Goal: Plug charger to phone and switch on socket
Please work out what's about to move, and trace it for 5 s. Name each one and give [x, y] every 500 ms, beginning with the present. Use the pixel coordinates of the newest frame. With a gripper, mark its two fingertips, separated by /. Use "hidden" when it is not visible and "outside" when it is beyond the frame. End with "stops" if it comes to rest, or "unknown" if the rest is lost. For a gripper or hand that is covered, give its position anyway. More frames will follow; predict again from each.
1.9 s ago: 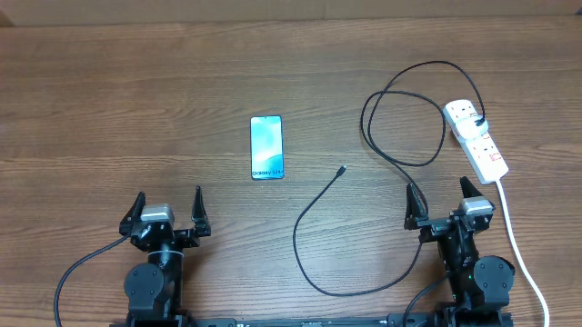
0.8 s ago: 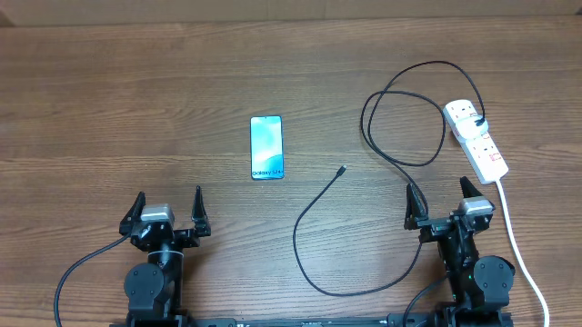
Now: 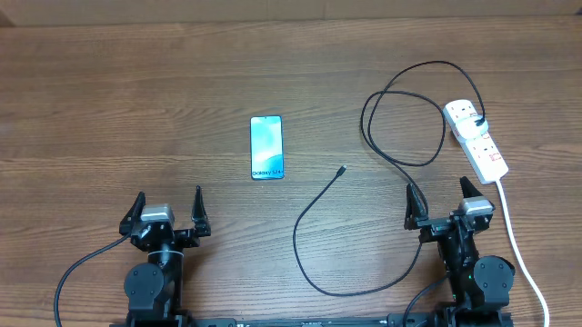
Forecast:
robot's left gripper: [144, 195]/[194, 190] [144, 195]/[194, 190] [144, 195]/[194, 190] [144, 195]/[194, 190] [144, 195]/[194, 190] [144, 195]/[194, 190] [144, 195]/[194, 190] [144, 195]/[194, 190] [137, 177]/[197, 184] [88, 168]/[169, 179] [147, 49]/[207, 62]

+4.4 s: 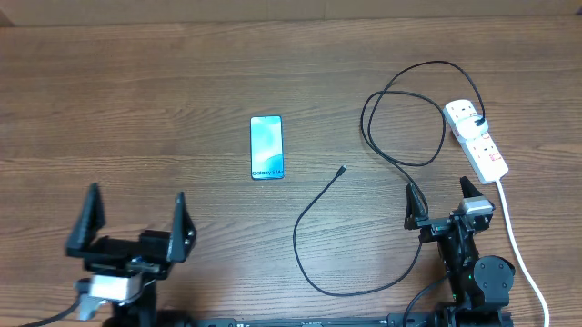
robot's left gripper: [98, 182]/[174, 190] [128, 66]/[194, 78] [212, 36]/[264, 41] [239, 75]/[290, 76] [251, 112]/[296, 108] [249, 134]/[290, 131] [244, 131]/[286, 125] [244, 131]/[288, 126] [243, 136]/[285, 132] [246, 134]/[287, 131] [245, 140]/[286, 136]

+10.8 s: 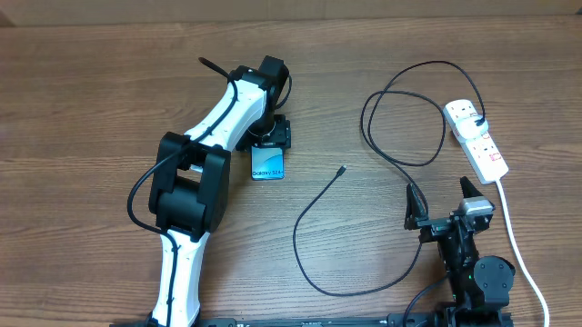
blue-screen smartphone: [267, 147] [266, 148] [266, 149] [267, 148] [268, 147] [269, 146] [268, 146] [268, 147] [267, 150] [271, 147] [281, 143]
robot's left gripper: [251, 150]/[280, 149] [250, 150]/[279, 149] [249, 151]/[279, 149] [243, 149]/[282, 148] [247, 146]/[286, 143] [249, 146]/[285, 143] [253, 146]/[282, 143] [253, 147]/[281, 144] [251, 153]/[279, 150] [255, 142]/[283, 139] [273, 146]/[301, 138]

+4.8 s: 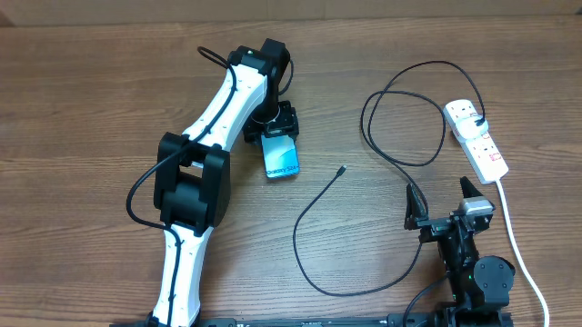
blue-screen smartphone: [278, 144] [287, 139] [295, 133] [273, 148] [266, 154] stops
robot's left gripper: [265, 144]/[293, 139] [282, 143]/[306, 128] [287, 134]/[307, 115] [256, 148]/[283, 137] [246, 150]/[276, 145] [245, 150]/[284, 143] [245, 153]/[283, 146] [251, 142]/[294, 135] [242, 156]/[281, 145] [247, 147]/[285, 136] [245, 154]/[283, 144]

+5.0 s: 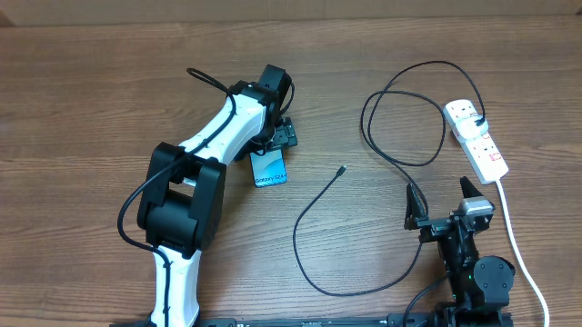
blue-screen smartphone: [266, 154] [266, 154] [266, 154] [266, 154] [265, 156] [276, 150] [283, 137] [288, 115] [284, 100] [278, 95] [272, 92]
robot's left gripper: [245, 154]/[283, 144] [244, 158]/[282, 148] [248, 156]/[281, 148] [251, 155]/[277, 149] [249, 155]/[275, 149] [262, 151]/[288, 141] [274, 148]/[295, 131] [287, 120]/[295, 95] [282, 110]/[284, 81] [275, 106]/[275, 76] [273, 104]/[272, 74]
robot's right gripper: [411, 187]/[460, 179] [411, 186]/[460, 179] [411, 186]/[460, 179] [411, 187]/[460, 179] [411, 187]/[460, 179] [411, 187]/[460, 179] [411, 186]/[460, 179] [411, 187]/[460, 179] [411, 186]/[460, 179] [393, 195]/[435, 173] [418, 176]/[463, 169]

